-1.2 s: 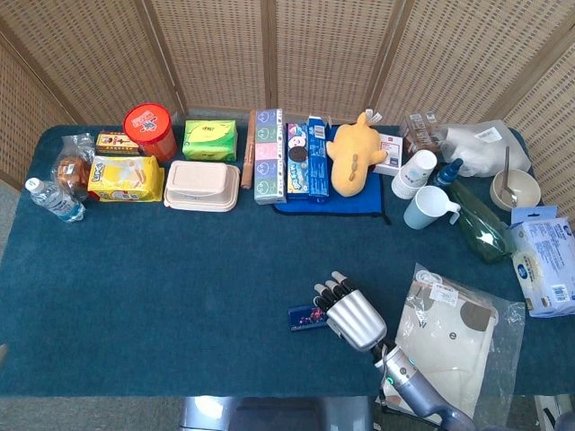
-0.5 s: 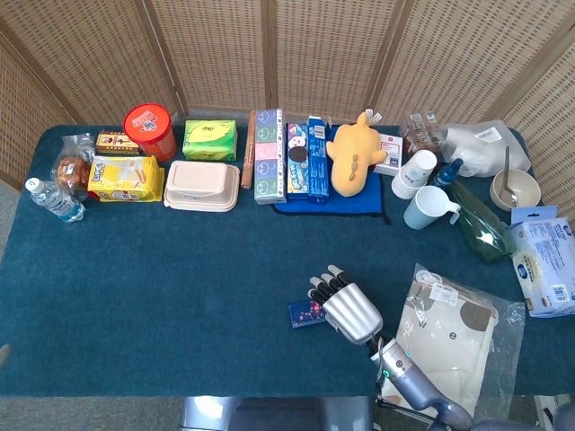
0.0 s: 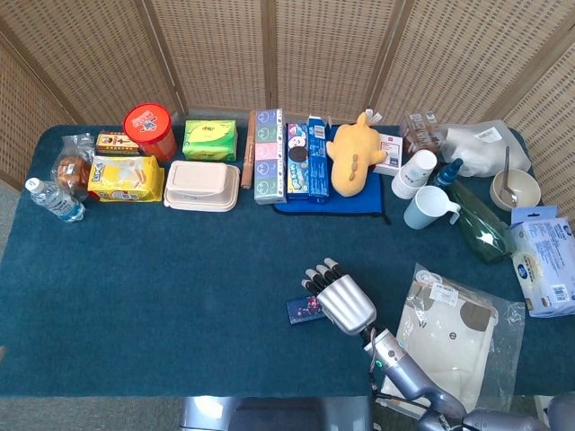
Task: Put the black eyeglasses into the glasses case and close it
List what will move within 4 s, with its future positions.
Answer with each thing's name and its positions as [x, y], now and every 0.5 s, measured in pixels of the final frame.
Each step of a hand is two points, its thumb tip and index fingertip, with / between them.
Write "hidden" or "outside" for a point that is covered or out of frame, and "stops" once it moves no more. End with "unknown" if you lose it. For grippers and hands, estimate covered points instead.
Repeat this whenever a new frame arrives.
dark blue patterned glasses case: [322, 305] [322, 305] [322, 305] [322, 292] [326, 273] [334, 263] stops
left robot hand: [3, 348]/[0, 291] [7, 349]/[0, 291] [7, 350]/[0, 292] [11, 348]/[1, 291] [22, 342]/[10, 287] [37, 336]/[27, 281] [48, 335]/[39, 280] [62, 339]/[57, 286] [71, 339]/[68, 286]
right robot hand: [323, 313]/[304, 283] [326, 319]/[296, 287] [325, 321]/[299, 291] [323, 307]/[302, 279] [328, 288]/[308, 252] [346, 277]/[324, 228] [380, 286]/[363, 234] [439, 318]/[432, 271] [464, 335]/[461, 290]

